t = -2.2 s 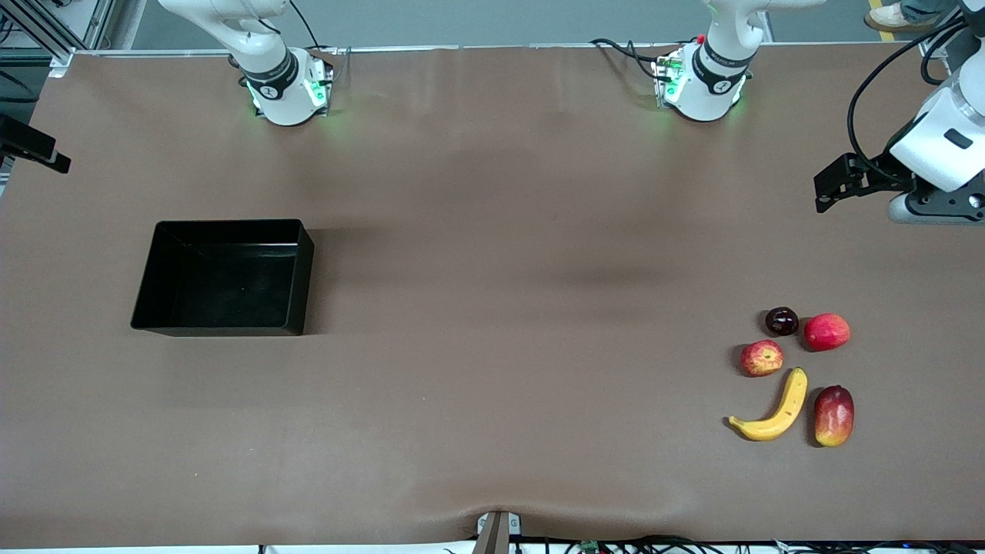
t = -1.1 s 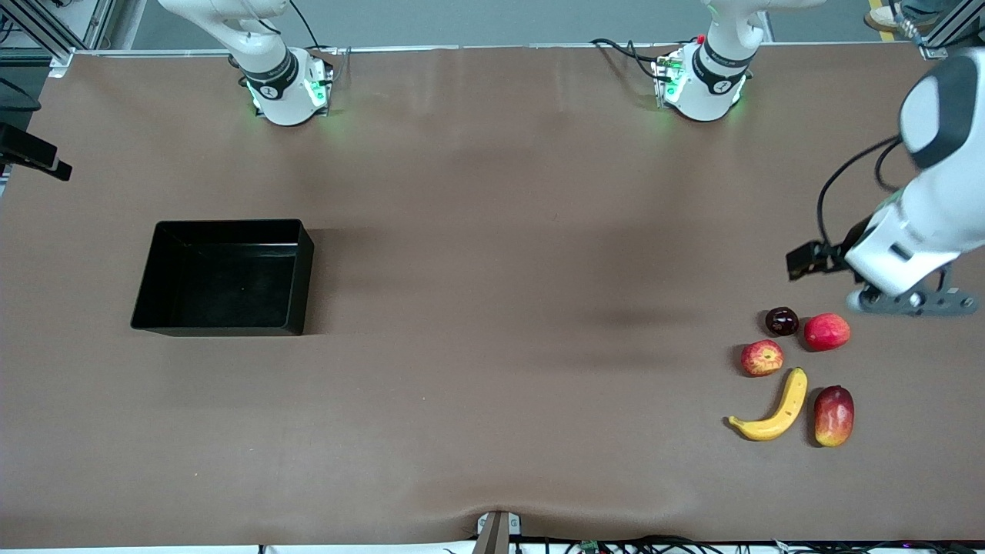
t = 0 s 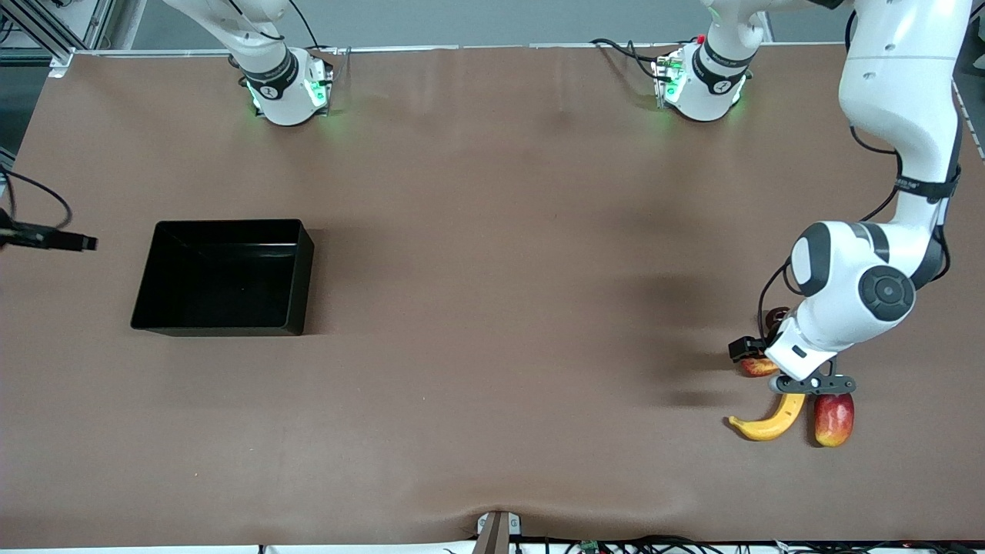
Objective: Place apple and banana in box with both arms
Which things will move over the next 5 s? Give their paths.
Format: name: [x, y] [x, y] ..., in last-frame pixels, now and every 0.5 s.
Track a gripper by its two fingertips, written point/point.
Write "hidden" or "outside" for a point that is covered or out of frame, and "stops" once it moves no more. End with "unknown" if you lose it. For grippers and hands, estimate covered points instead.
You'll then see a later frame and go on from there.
black box: [225, 277] [225, 277] [225, 277] [228, 277] [236, 272] [273, 268] [377, 286] [477, 305] [516, 311] stops
red-yellow apple: [762, 357] [762, 357] [762, 357] [762, 358] [767, 361] [775, 354] [763, 330] [710, 301] [643, 279] [600, 278] [576, 288]
robot's left gripper: [735, 359]/[780, 359] [735, 356]/[778, 356] [743, 354]/[786, 355] [742, 356]/[783, 357] [748, 362]/[780, 363] [761, 356]/[796, 358] [751, 327]/[789, 330] [688, 298]/[726, 296] [628, 271]/[665, 269] [567, 276]/[601, 273] [547, 293]/[579, 292]
robot's right gripper: [46, 236]/[94, 244] [104, 263]/[146, 267] [139, 280]/[178, 280] [150, 276]/[171, 276] [158, 270]/[160, 270] [188, 271]/[190, 271] [300, 282]/[302, 282] [405, 294]/[408, 294] [448, 297]/[459, 298] [370, 316]/[413, 323] [242, 296]/[292, 314]

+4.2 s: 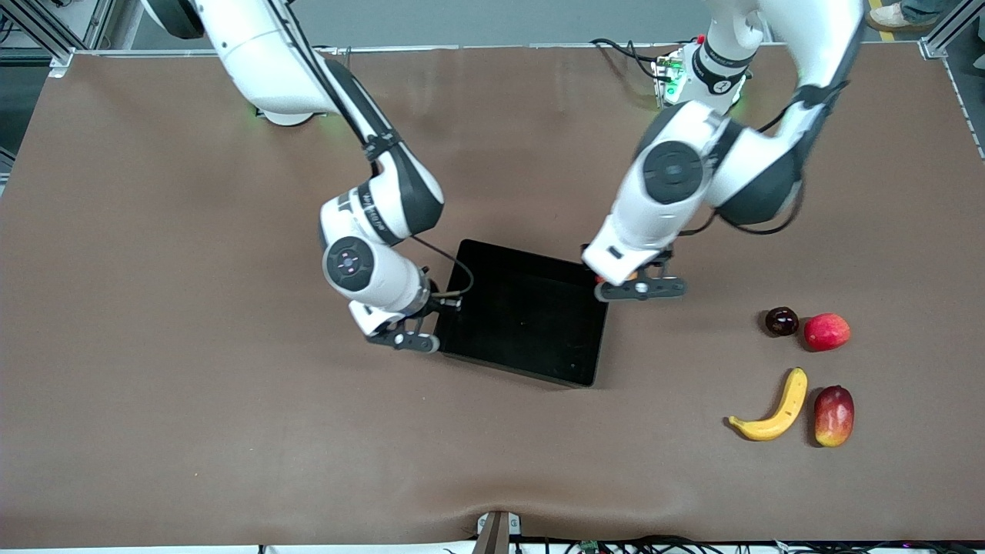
red-yellow apple: [613, 272] [589, 282] [565, 293] [548, 297] stops
yellow banana: [776, 409] [776, 409] [776, 409] [776, 409] [776, 409] [776, 409] [776, 409] [776, 409] [771, 411] [755, 415] [681, 392]
robot's left gripper: [599, 270]/[635, 268] [548, 283]/[580, 282] [541, 297]/[571, 297] [528, 298]/[569, 299] [590, 339]/[639, 339] [699, 368]/[750, 377] [769, 388]/[819, 406] [763, 399]/[809, 419] [769, 405]/[786, 413] [764, 417]/[781, 425] [674, 387]/[692, 393]
robot's right gripper: [432, 308]/[457, 311] [312, 308]/[359, 320] [173, 271]/[227, 289] [48, 220]/[106, 230] outside/[38, 181] outside/[50, 185] outside/[57, 187] stops

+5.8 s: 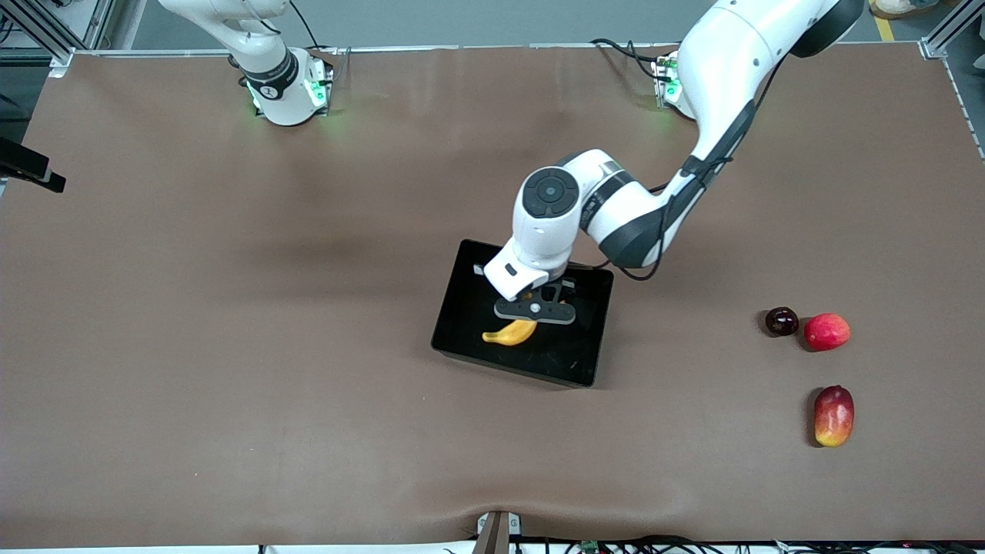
yellow banana: [519, 314] [505, 302] [499, 311] stops
robot's left gripper: [522, 302]/[539, 303] [508, 291]/[524, 292] [505, 302]/[520, 303] [497, 308]/[520, 311] [545, 322]/[595, 321] [664, 334]/[720, 326] [694, 324]/[751, 312] [746, 280]/[811, 268] [795, 242]/[864, 239] [799, 219]/[867, 217] [800, 219]/[868, 217]

